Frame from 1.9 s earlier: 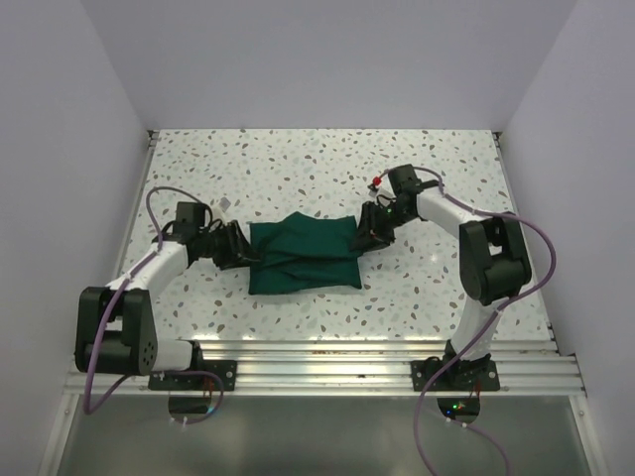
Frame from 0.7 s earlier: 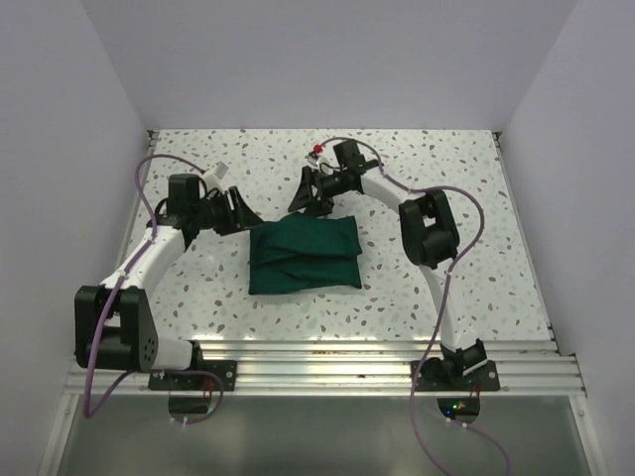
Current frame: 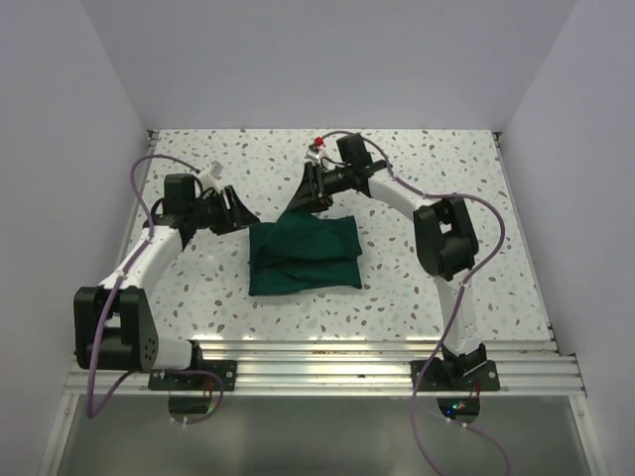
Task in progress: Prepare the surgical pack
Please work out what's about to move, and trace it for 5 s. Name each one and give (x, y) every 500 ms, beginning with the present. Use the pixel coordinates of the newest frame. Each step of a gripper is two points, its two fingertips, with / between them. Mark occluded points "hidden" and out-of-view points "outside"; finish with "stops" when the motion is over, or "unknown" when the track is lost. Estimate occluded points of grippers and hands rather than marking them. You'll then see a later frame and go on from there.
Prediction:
green surgical drape pack: (304, 254) (304, 256) (305, 260) (306, 264) (306, 264) (306, 264) stops
robot's left gripper: (247, 224)/(259, 220) (245, 222)/(257, 218) (241, 224)/(253, 220) (241, 240)/(254, 234) (249, 257)/(263, 252) (260, 258)/(260, 258) (255, 250)/(255, 250) (249, 268)/(257, 264) (241, 235)/(258, 229) (249, 231)/(257, 226) (251, 226)/(251, 226)
robot's right gripper: (288, 210)/(294, 214) (293, 237)/(293, 237) (322, 301)/(322, 302) (330, 260)/(346, 261) (351, 250)/(370, 253) (357, 258)/(358, 258) (356, 262)/(356, 262) (359, 271)/(365, 272) (346, 227)/(364, 230) (346, 225)/(357, 228) (350, 226)/(350, 226)

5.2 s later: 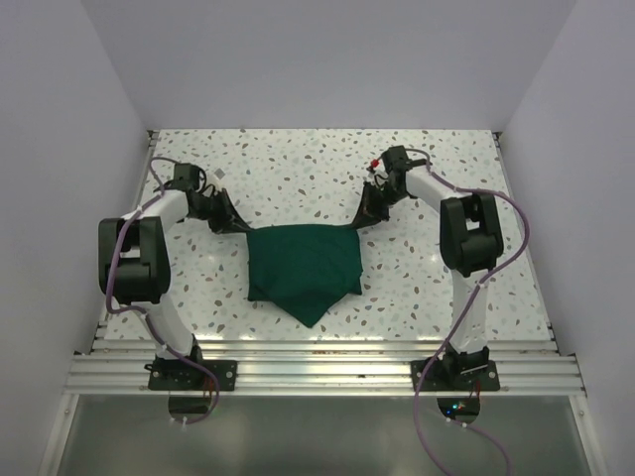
green surgical drape pack: (305, 269) (305, 269) (305, 269) (300, 263) (294, 256) (288, 249) stops
robot's left gripper: (248, 229)/(248, 229) (232, 222)/(243, 215) (247, 234)/(255, 232) (233, 249)/(246, 245) (231, 245)/(248, 242) (275, 248)/(296, 252) (296, 271)/(318, 285) (289, 271)/(301, 279) (294, 272)/(300, 276) stops
robot's right gripper: (354, 228)/(354, 228) (358, 219)/(368, 224) (362, 252)/(367, 253) (360, 309)/(360, 309) (344, 254)/(344, 255) (354, 230)/(371, 243) (366, 257)/(387, 270) (368, 269)/(391, 282) (362, 268)/(381, 279) (348, 269)/(367, 279) (339, 254)/(349, 262)

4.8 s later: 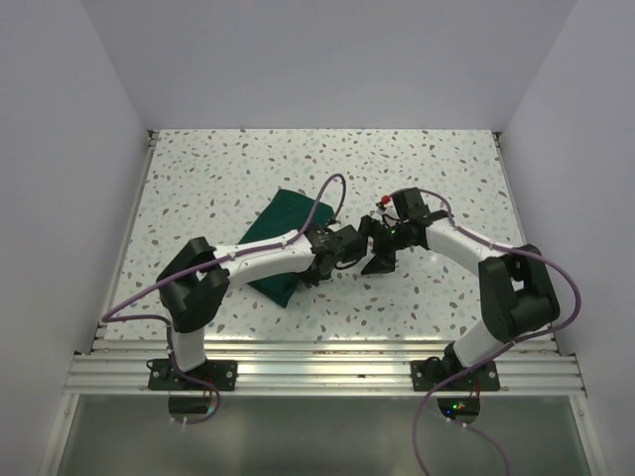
robot's left gripper: (297, 274)/(297, 274) (299, 269)/(299, 269) (300, 268)/(300, 268) (301, 265)/(301, 265) (300, 263)/(311, 271) (288, 245)/(305, 251) (304, 225)/(325, 232) (305, 223)/(320, 229) (311, 227)/(313, 228) stops
robot's right gripper: (343, 261)/(360, 272) (325, 257)/(328, 260) (305, 258)/(306, 259) (292, 249)/(293, 251) (304, 243)/(308, 246) (323, 226)/(331, 232) (325, 235)/(327, 236) (321, 234)/(321, 235) (318, 232)/(318, 232) (314, 226)/(314, 226) (304, 223)/(304, 223)

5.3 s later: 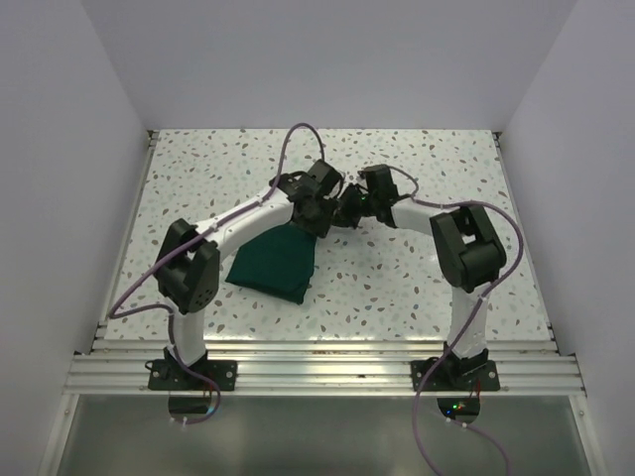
green surgical drape pack: (278, 247) (278, 247) (278, 247) (278, 247) (278, 247) (278, 247) (280, 247) (281, 246) (283, 244) (294, 232) (301, 222)
robot's left gripper: (308, 229)/(323, 235) (316, 203)/(316, 203) (324, 217)/(324, 217) (326, 222)/(326, 222) (318, 196)/(322, 197) (320, 210)/(320, 210) (323, 205)/(325, 205) (273, 233)/(273, 233) (251, 294)/(251, 294) (256, 283)/(256, 283) (269, 252)/(269, 252)
robot's right gripper: (319, 220)/(320, 220) (330, 249)/(330, 249) (303, 248)/(303, 248) (309, 279)/(309, 279) (307, 253)/(307, 253) (302, 253)/(302, 253) (312, 273)/(312, 273) (322, 266)/(322, 266) (310, 311)/(310, 311) (289, 305)/(289, 305) (300, 264)/(300, 264)

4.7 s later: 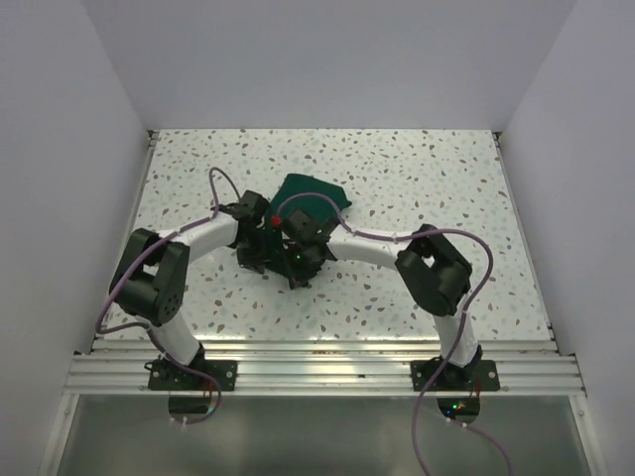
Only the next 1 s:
green surgical drape pack: (300, 226) (302, 218) (305, 210)
robot's left gripper: (263, 271)/(263, 271) (267, 250)/(269, 249) (243, 261)/(273, 254)
robot's right gripper: (293, 286)/(293, 286) (302, 264)/(302, 264) (320, 270)/(350, 262)

